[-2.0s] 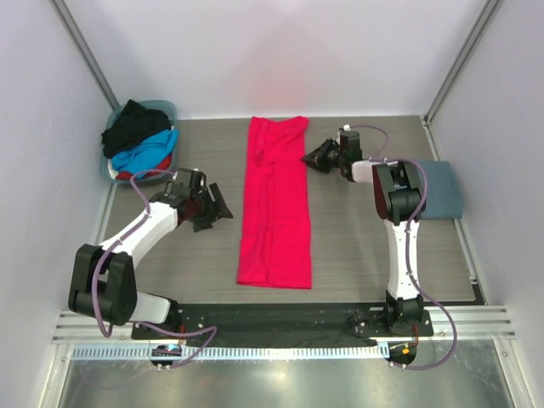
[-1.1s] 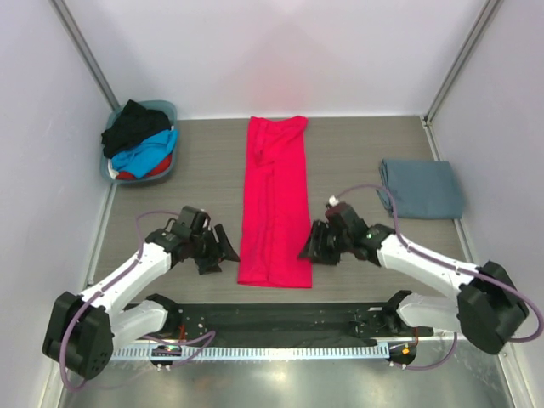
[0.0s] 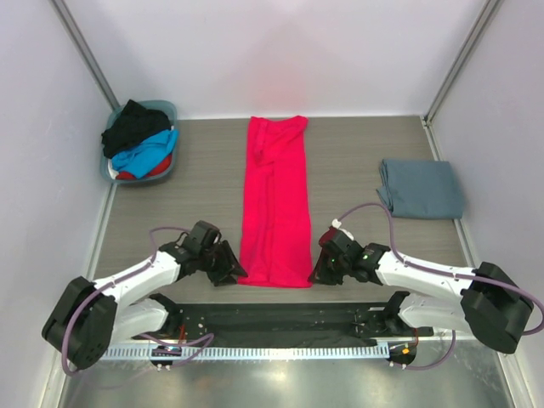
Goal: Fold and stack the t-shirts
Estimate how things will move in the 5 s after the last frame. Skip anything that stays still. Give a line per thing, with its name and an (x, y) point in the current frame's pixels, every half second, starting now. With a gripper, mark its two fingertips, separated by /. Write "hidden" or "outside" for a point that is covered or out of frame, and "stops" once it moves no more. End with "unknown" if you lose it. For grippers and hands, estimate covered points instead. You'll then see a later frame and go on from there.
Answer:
red t-shirt: (275, 202) (276, 202) (277, 191) (278, 179) (277, 174) stops
robot's left gripper: (237, 281)/(246, 274) (244, 279)/(244, 279) (250, 249)/(250, 249) (248, 200)/(248, 200) (249, 181)/(249, 181) (246, 170)/(248, 168) (231, 194)/(249, 179) (239, 226)/(252, 215) (243, 226)/(253, 217) (245, 223)/(252, 217) (249, 216)/(249, 216)
robot's right gripper: (310, 280)/(310, 280) (311, 280)/(311, 280) (311, 245)/(311, 245) (315, 205)/(315, 205) (309, 184)/(309, 184) (308, 173)/(308, 174) (314, 185)/(325, 190) (311, 216)/(320, 221) (307, 218)/(310, 220) (308, 219)/(308, 219) (306, 219)/(306, 219)

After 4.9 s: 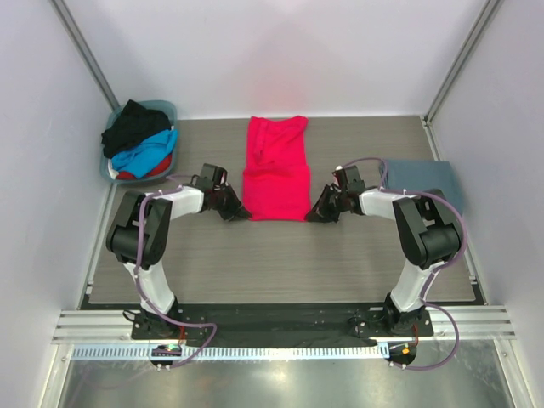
red t-shirt: (277, 170) (274, 190) (272, 210) (272, 211) (272, 208) (272, 204) stops
folded grey-blue t-shirt: (421, 189) (421, 189) (421, 189) (421, 189) (421, 189) (421, 189) (421, 189) (421, 189) (421, 189) (412, 189) (389, 190)
robot's left gripper: (250, 216)/(250, 216) (241, 228)/(241, 228) (242, 249)/(242, 249) (244, 230)/(244, 230) (240, 210)/(240, 210) (243, 186)/(243, 186) (229, 183)/(246, 165) (219, 192)/(239, 176) (219, 196)/(238, 180) (219, 199)/(238, 183) (215, 206)/(233, 188)
robot's right gripper: (306, 219)/(306, 219) (309, 220)/(309, 220) (315, 235)/(315, 235) (312, 214)/(312, 214) (312, 197)/(312, 197) (309, 181)/(309, 181) (312, 158)/(324, 164) (376, 171)/(393, 172) (386, 185)/(397, 184) (388, 187)/(389, 187) (352, 189)/(354, 189)

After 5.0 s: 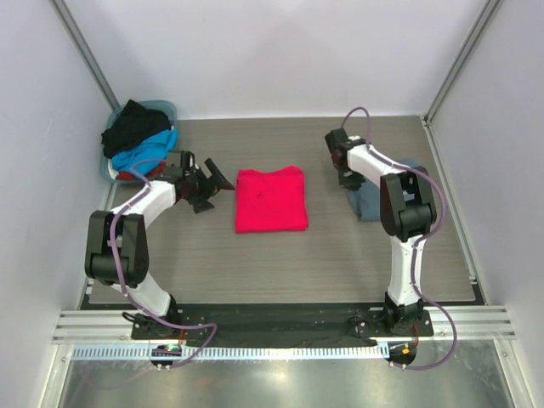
red t-shirt: (271, 201) (271, 201) (271, 201) (271, 200) (271, 200) (270, 200) (297, 201) (344, 202) (389, 201) (397, 192) (392, 191)
folded grey-blue t-shirt: (389, 190) (377, 190) stops
robot's left gripper: (215, 205)/(233, 187) (217, 204)/(235, 187) (225, 200)/(241, 184) (234, 190)/(245, 179) (241, 186)/(248, 179) (247, 180)/(248, 180) (258, 183)/(258, 182) (322, 193)/(323, 193) (369, 192)/(369, 192) (380, 180)/(380, 180) (368, 173)/(368, 173)
robot's right gripper: (357, 189)/(358, 189) (311, 166)/(331, 171) (295, 187)/(310, 196) (291, 177)/(302, 184) (291, 177)/(296, 180) (293, 178)/(293, 178) (302, 169)/(303, 169) (369, 173)/(369, 174) (410, 170)/(410, 171) (417, 161)/(418, 161) (414, 161)/(415, 162)

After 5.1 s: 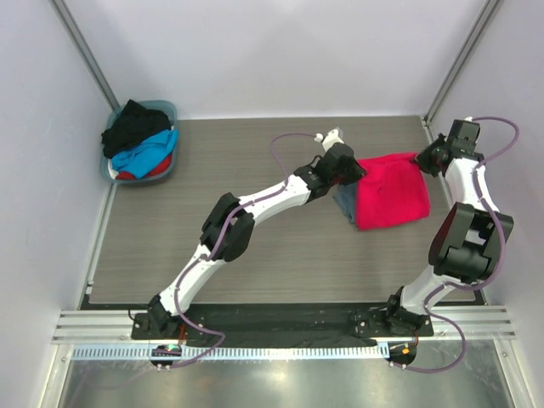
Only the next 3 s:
robot's left gripper: (365, 172)/(365, 172) (355, 167)/(355, 166) (330, 162)/(348, 153) (306, 154)/(330, 146) (272, 182)/(297, 177) (222, 181)/(252, 175) (198, 233)/(225, 229)
robot's right gripper: (413, 162)/(414, 162) (406, 162)/(406, 162) (399, 148)/(411, 162) (417, 140)/(420, 143) (401, 167)/(402, 168) (398, 143)/(413, 156) (349, 214)/(374, 218)

